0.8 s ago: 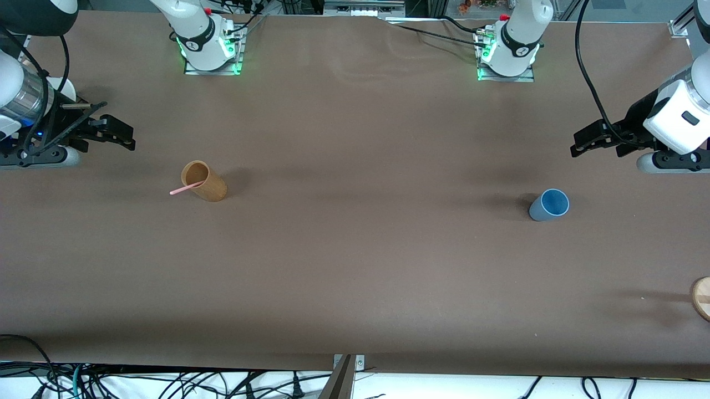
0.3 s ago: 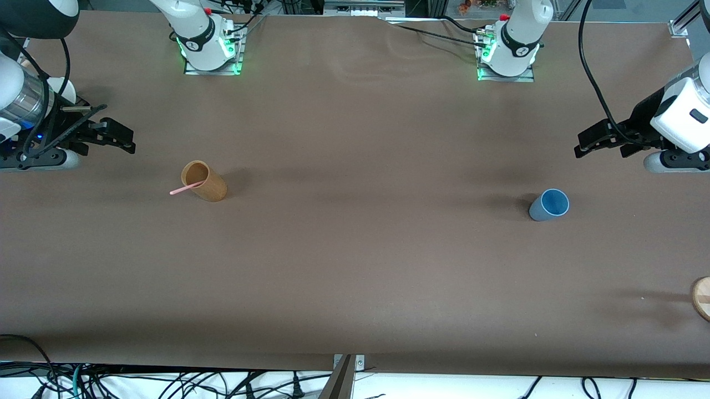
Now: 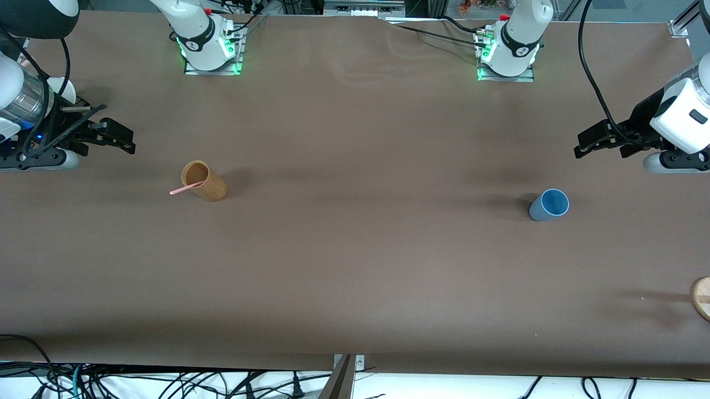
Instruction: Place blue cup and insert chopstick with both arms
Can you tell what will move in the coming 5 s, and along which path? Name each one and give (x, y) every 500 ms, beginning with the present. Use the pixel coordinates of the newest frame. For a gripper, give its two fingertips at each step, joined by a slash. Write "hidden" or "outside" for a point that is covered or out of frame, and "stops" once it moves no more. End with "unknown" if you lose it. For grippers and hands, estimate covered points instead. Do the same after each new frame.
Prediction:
blue cup: (549, 205) (549, 205) (549, 205) (549, 205) (549, 205) (549, 205) (549, 205) (549, 205) (518, 205) (416, 187) (380, 184)
pink chopstick: (188, 187) (188, 187) (188, 187) (188, 187) (188, 187) (188, 187) (188, 187) (188, 187) (183, 181) (156, 157) (162, 156)
robot's left gripper: (577, 153)/(619, 153) (575, 155)/(617, 155) (563, 180)/(604, 178) (563, 200)/(601, 199) (554, 205)/(588, 206) (563, 205)/(595, 208) (551, 209)/(582, 212) (554, 209)/(566, 210) (540, 210)/(542, 210) (428, 187)/(430, 188) (359, 175)/(361, 175)
robot's right gripper: (89, 152)/(132, 150) (89, 152)/(132, 151) (87, 152)/(130, 151) (93, 152)/(136, 151) (137, 186)/(173, 183) (166, 200)/(198, 197) (177, 198)/(201, 196) (188, 196)/(193, 195) (180, 194)/(182, 194) (141, 172)/(144, 171) (139, 176)/(141, 176)

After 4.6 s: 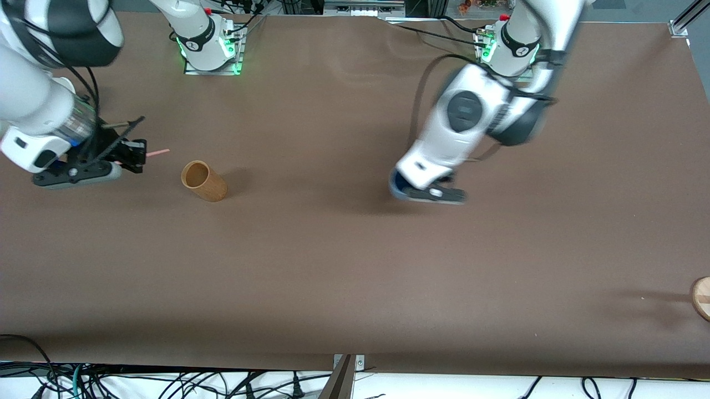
blue cup: (404, 185) (377, 184) (350, 183) (334, 182) stops
pink chopstick: (153, 154) (163, 156) (172, 158) (183, 163) (205, 167) (271, 165) (307, 174) (324, 183) (326, 187) stops
robot's left gripper: (416, 184)/(418, 184) (357, 177)/(358, 176) (345, 181)/(347, 181) (340, 183)/(349, 182) (338, 183)/(368, 179) (431, 190)/(469, 189) (545, 197)/(586, 194) (598, 181)/(639, 175) (597, 165)/(642, 168) (591, 159)/(636, 163) (591, 159)/(637, 163)
robot's right gripper: (138, 170)/(140, 169) (140, 177)/(143, 176) (159, 177)/(161, 177) (169, 180)/(172, 180) (193, 185)/(195, 184) (260, 181)/(262, 181) (305, 188)/(307, 189) (312, 197)/(314, 198) (308, 192)/(329, 196) (247, 184)/(285, 188) (144, 176)/(186, 172)

